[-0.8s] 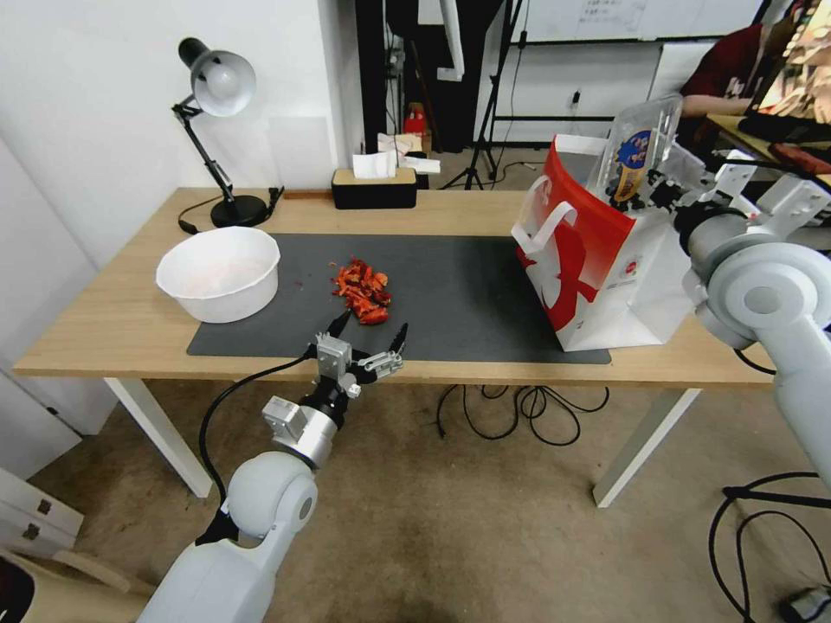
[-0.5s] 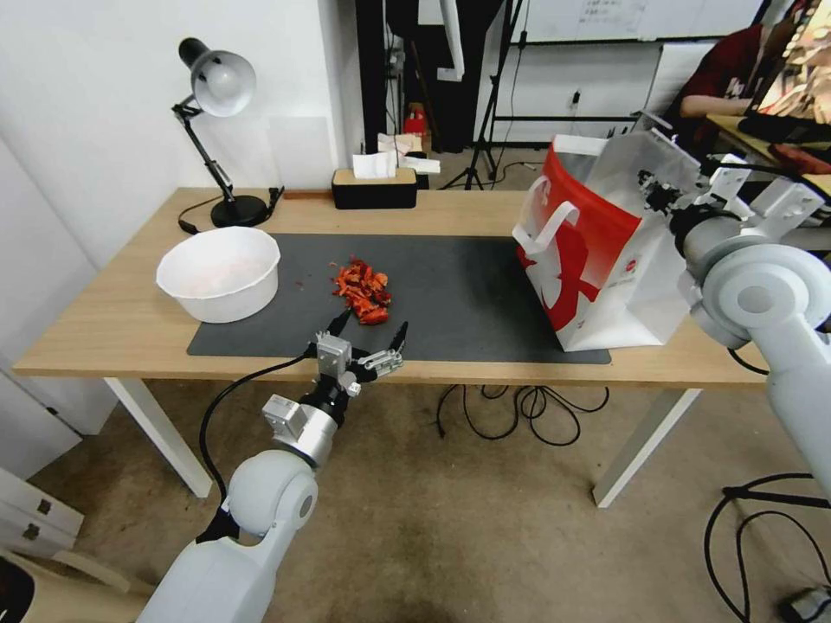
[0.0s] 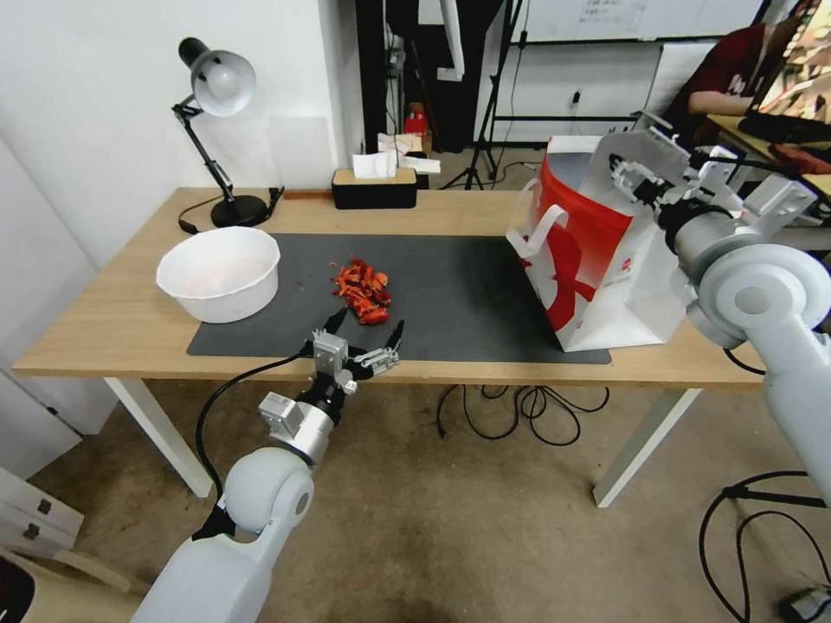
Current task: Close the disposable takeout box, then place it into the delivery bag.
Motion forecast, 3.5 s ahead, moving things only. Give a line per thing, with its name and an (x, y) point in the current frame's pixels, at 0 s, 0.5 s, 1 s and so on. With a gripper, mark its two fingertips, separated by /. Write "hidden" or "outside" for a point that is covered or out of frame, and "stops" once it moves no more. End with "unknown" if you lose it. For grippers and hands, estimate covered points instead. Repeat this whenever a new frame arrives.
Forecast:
robot's left gripper: (348, 308)/(401, 321) (326, 299)/(381, 310) (284, 316)/(342, 326) (257, 342)/(317, 349) (253, 366)/(312, 370) (254, 376)/(313, 379) stops
robot's right gripper: (659, 172)/(618, 149) (621, 131)/(567, 123) (597, 241)/(535, 257) (613, 342)/(551, 343) (608, 384)/(547, 380) (599, 391)/(539, 387) stops

